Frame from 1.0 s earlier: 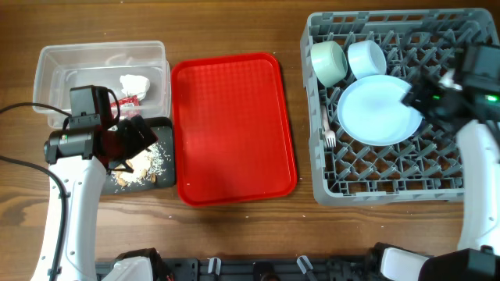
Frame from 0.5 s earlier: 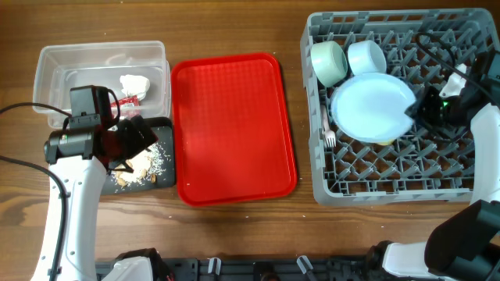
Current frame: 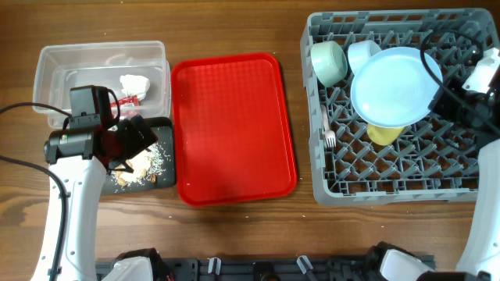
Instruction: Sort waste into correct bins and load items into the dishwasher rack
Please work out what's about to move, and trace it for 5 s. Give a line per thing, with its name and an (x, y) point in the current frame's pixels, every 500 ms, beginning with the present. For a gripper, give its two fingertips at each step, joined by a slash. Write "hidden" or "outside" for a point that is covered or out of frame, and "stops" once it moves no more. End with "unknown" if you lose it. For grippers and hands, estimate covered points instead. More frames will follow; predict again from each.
light blue plate: (396, 87) (392, 86) hidden (363, 100) stops
robot's left gripper: (114, 160)/(148, 136) (114, 160)/(148, 136) (114, 160)/(148, 136) (114, 160)/(148, 136) (162, 136)/(200, 129) (145, 166)/(184, 161) (144, 169)/(183, 163) (144, 169)/(183, 163) (144, 169)/(183, 163) (128, 143)/(168, 143) (133, 150)/(171, 148)
robot's right gripper: (439, 94)/(439, 94) (432, 79)/(433, 79) (412, 77)/(413, 77) (361, 88)/(373, 86) (364, 104)/(401, 113) (369, 143)/(413, 145) (373, 134)/(422, 130) (347, 147)/(388, 140) stops

